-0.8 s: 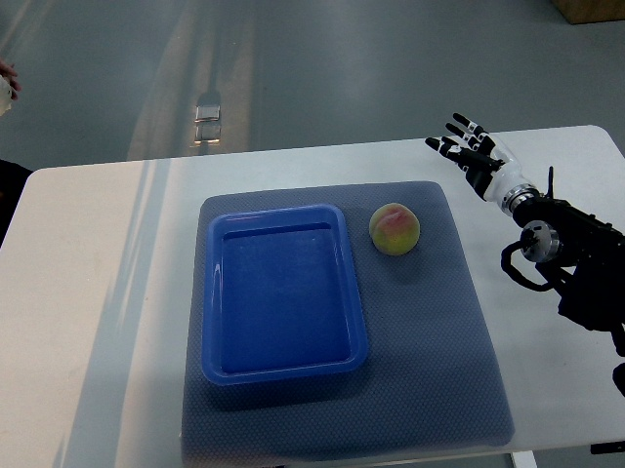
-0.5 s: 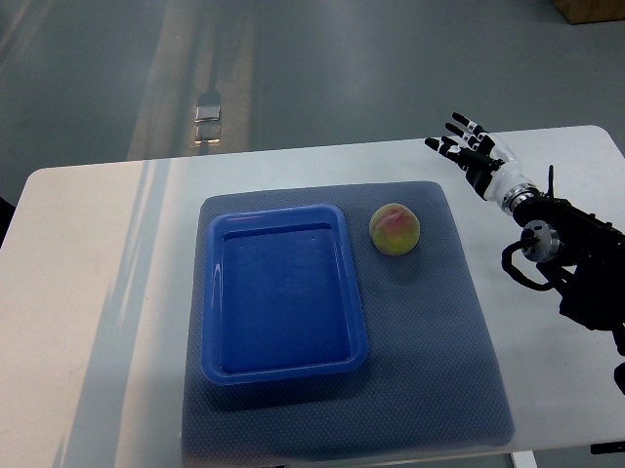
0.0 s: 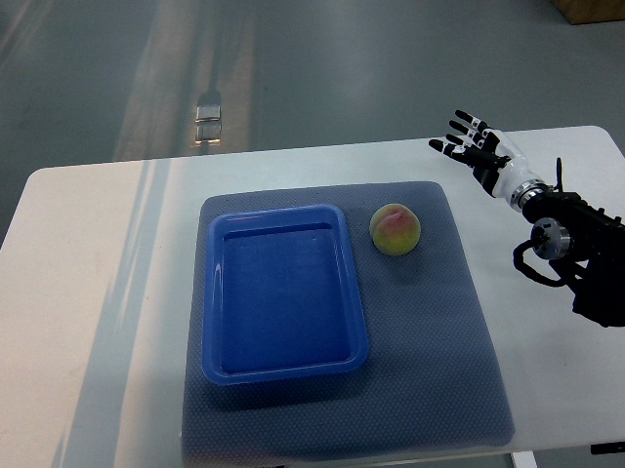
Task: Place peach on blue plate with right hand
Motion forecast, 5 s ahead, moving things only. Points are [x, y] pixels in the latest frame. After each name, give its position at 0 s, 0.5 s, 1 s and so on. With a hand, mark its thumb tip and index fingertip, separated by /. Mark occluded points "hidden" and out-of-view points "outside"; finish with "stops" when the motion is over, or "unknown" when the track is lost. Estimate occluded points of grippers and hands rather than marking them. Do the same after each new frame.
yellow-red peach: [394, 229] [394, 229] [394, 229] [394, 229] [394, 229] [394, 229] [389, 220] [374, 215] [330, 238] [286, 260] [282, 261]
right robot hand: [430, 142]/[456, 112] [406, 171]/[413, 117] [410, 201]/[394, 146] [414, 231]/[376, 175] [418, 243]/[375, 190] [420, 251]/[376, 200] [405, 244]/[366, 197] [384, 240]/[347, 199] [344, 262]/[301, 223] [304, 284]/[256, 248] [317, 228]/[280, 171]

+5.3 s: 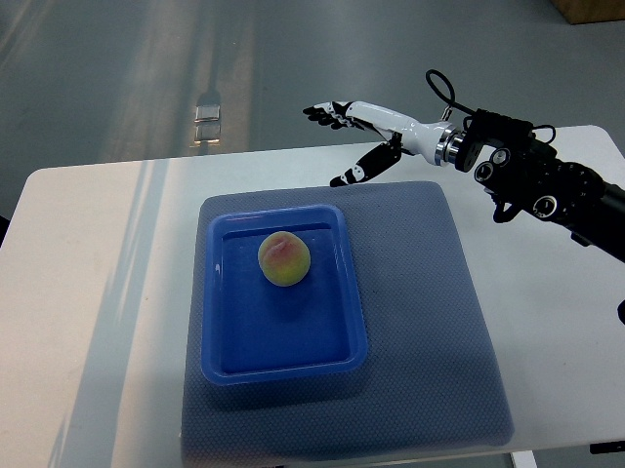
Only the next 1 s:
right robot hand: [331, 183]/[304, 111] [372, 138]/[384, 80] [409, 129]/[435, 96]

